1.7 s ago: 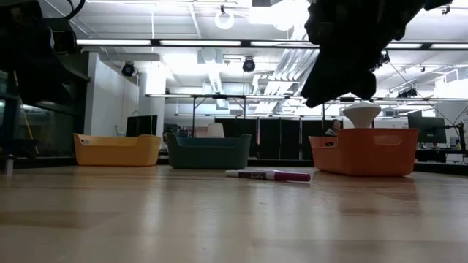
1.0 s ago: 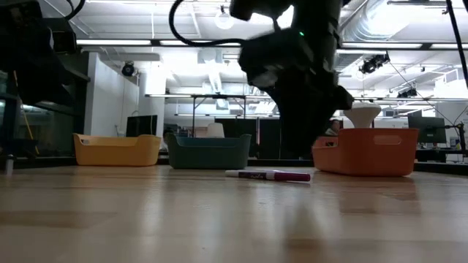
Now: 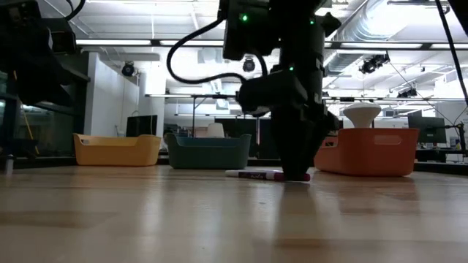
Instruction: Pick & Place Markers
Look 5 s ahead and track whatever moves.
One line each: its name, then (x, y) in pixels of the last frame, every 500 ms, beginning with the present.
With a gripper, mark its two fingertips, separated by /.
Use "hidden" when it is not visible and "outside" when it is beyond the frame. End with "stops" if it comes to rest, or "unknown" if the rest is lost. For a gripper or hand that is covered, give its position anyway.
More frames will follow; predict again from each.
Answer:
white marker with magenta cap: (268, 176) (268, 176) (268, 176) (268, 175) (268, 175) (241, 139) (192, 51) (175, 10) (173, 3) (173, 1) hidden
robot's left gripper: (74, 104)/(70, 84) (73, 105)/(69, 85) (73, 105)/(69, 85) (73, 105)/(69, 85) (73, 105)/(69, 85) (87, 87)/(82, 63) (121, 32)/(113, 4) (145, 19)/outside (163, 2)/outside outside outside
robot's right gripper: (288, 191)/(295, 190) (290, 214)/(298, 211) (289, 212)/(295, 211) (293, 213)/(295, 213) (289, 201)/(291, 201) (262, 160)/(264, 161) (194, 63)/(196, 65) (174, 22)/(176, 25) (172, 17)/(173, 20) (168, 8)/(170, 11) (166, 0)/(167, 3)

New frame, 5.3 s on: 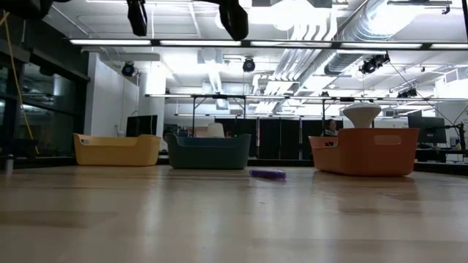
white marker with magenta cap: hidden hidden hidden (191, 1) (189, 1) (185, 12) (180, 27) (173, 71) (152, 97) (134, 122) (124, 134)
robot's left gripper: outside outside outside outside outside outside (185, 14)/(185, 11) (174, 64)/(175, 62) (146, 93)/(147, 91) (126, 122)/(127, 121) (127, 143)/(128, 141)
robot's right gripper: (167, 2)/(168, 5) (169, 7)/(170, 10) (170, 12)/(171, 15) (182, 7)/(183, 9) (182, 7)/(183, 10) outside/(184, 13) outside (261, 9)/(265, 24) (270, 20)/(274, 33) (272, 24)/(276, 36) (272, 26)/(276, 37)

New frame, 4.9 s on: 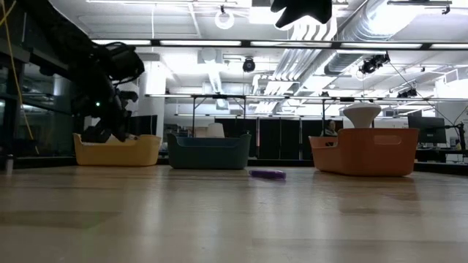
robot's left gripper: (126, 139)/(127, 137) (127, 145)/(130, 140) (140, 127)/(145, 120) (162, 59)/(165, 50) (151, 4)/outside outside outside outside (104, 37)/(93, 23) (103, 37)/(90, 22) (111, 45)/(100, 32)
robot's right gripper: (272, 25)/(276, 37) (271, 26)/(276, 37) (271, 26)/(277, 38) (263, 35)/(271, 46) (243, 33)/(251, 46) (233, 61)/(243, 72) (221, 55)/(229, 66) (201, 51)/(210, 61) (216, 103)/(227, 107) (251, 158)/(263, 160) (258, 174)/(269, 175)

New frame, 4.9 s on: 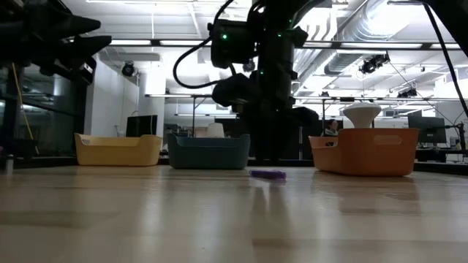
purple marker: (268, 175) (268, 175) (268, 175) (268, 174) (268, 174) (263, 158) (233, 118) (188, 65) (208, 79) (212, 101) (216, 126)
robot's left gripper: (111, 45)/(100, 32) (112, 38)/(101, 25) (109, 64)/(99, 51) (106, 63)/(95, 51) stops
robot's right gripper: (258, 173)/(269, 174) (255, 176)/(266, 177) (256, 196)/(267, 196) (265, 201)/(268, 201) (265, 201)/(267, 201) (259, 180)/(261, 180) (230, 129)/(232, 130) (186, 73)/(186, 75) (204, 83)/(204, 85) (210, 98)/(211, 99) (213, 133)/(213, 133)

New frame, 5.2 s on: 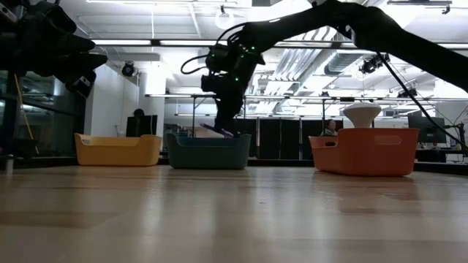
robot's right gripper: (216, 137)/(216, 137) (222, 143)/(222, 143) (224, 147)/(225, 148) (222, 141)/(222, 142) (222, 104)/(222, 105) (206, 102)/(206, 102) (251, 98)/(251, 98) (320, 49)/(320, 49) (350, 54)/(350, 54) (359, 84)/(359, 84) (363, 88)/(363, 88)

